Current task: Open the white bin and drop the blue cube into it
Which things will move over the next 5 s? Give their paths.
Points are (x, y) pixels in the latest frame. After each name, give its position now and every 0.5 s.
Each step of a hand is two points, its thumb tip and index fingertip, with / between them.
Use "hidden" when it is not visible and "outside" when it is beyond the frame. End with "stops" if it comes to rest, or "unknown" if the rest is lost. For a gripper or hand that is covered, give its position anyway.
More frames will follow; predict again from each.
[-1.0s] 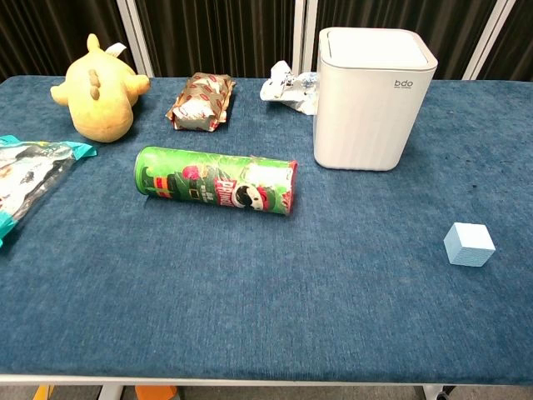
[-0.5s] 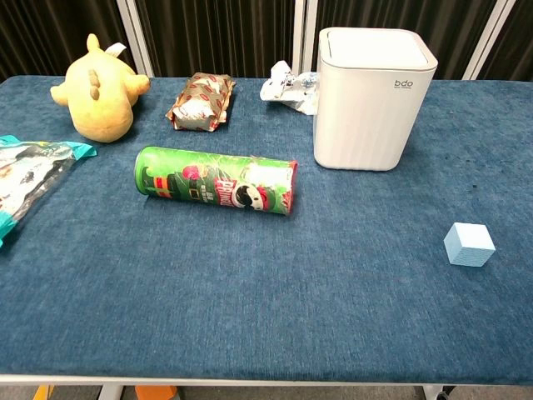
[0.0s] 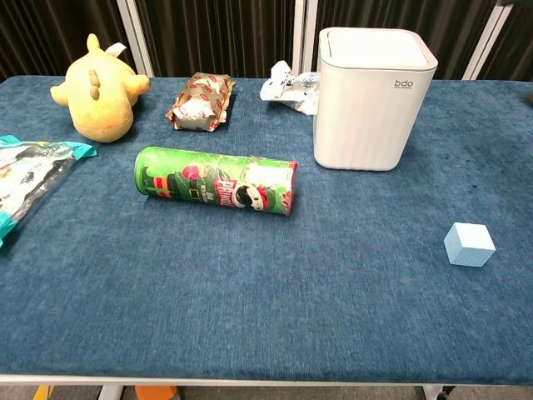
light blue cube: (469, 244) (469, 244) (469, 244) (469, 244) (469, 244) (469, 244) (469, 244) (466, 245) (502, 111) hidden hidden
white bin lid: (376, 47) (376, 47) (376, 48) (379, 30) (373, 22) stops
black and white robot hand: outside (391, 96)/(356, 12) (385, 102)/(350, 17) (387, 86)/(359, 8) (453, 122)/(425, 15) (499, 232)/(456, 138) (491, 261)/(445, 182) (481, 261)/(453, 227) (516, 130)/(493, 82) outside (406, 28)/(391, 0)

